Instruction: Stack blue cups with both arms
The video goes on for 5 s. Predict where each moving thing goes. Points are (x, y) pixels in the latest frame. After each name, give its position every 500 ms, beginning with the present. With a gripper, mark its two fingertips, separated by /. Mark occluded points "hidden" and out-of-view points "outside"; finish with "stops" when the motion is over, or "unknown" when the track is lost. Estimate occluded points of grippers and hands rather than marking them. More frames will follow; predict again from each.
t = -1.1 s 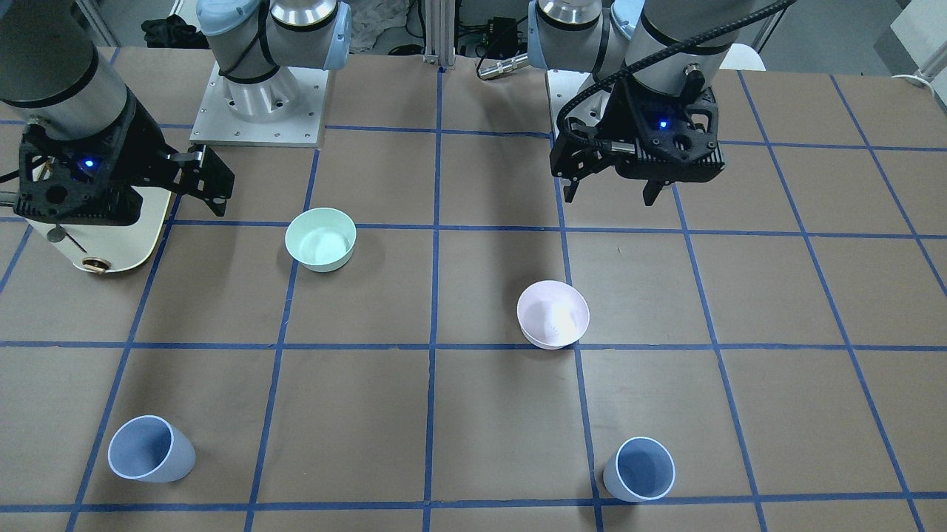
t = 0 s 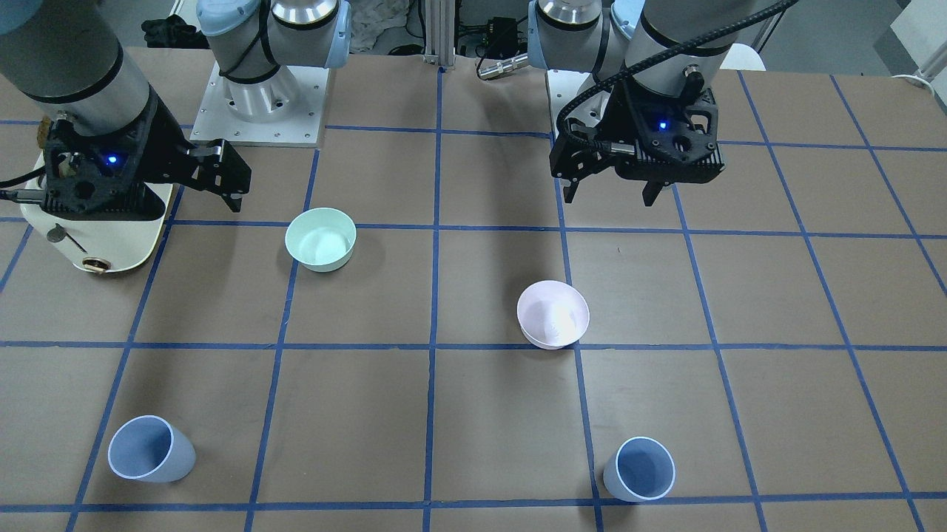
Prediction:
blue cup: (639, 470) (639, 470) (639, 470) (639, 470) (637, 472) (633, 475) (567, 449) (491, 419) (464, 411) (437, 403) (434, 402)
robot's left gripper: (641, 202)/(569, 199) (642, 215)/(569, 212) (634, 311)/(562, 307) (633, 431)/(564, 420) (628, 481)/(566, 469) (615, 485)/(593, 481) (562, 464)/(558, 464) (447, 418)/(443, 418) (421, 409)/(418, 409) (438, 402)/(401, 401) (517, 308)/(446, 310)
robot's right gripper: (237, 207)/(160, 207) (241, 208)/(165, 208) (241, 208)/(165, 208) (232, 224)/(155, 224) (182, 314)/(104, 312) (134, 396)/(55, 394) (139, 429)/(63, 432) (128, 443)/(57, 444) (133, 456)/(64, 457) (137, 457)/(86, 457) (126, 450)/(117, 450)

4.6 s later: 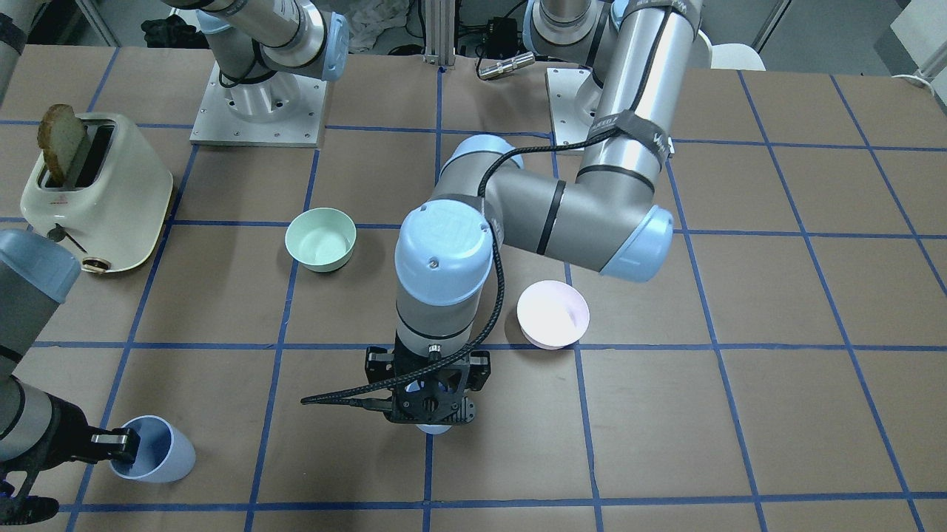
blue cup: (151, 449) (147, 443) (177, 430) (284, 400) (353, 384) (422, 367) (431, 373) (430, 383) stops
robot's left gripper: (448, 395)/(402, 394) (528, 288)/(457, 291) (586, 211)/(518, 217) (644, 201)/(573, 202) (675, 191)/(602, 194) stops
robot's right gripper: (135, 456)/(93, 456) (123, 449)/(120, 449) (135, 434)/(132, 434) (270, 398)/(266, 397) (382, 361)/(378, 360) (407, 357)/(404, 357) (409, 366)/(406, 365) (410, 378)/(405, 376) (425, 387)/(371, 373) (358, 365)/(287, 353) (257, 290)/(180, 287)

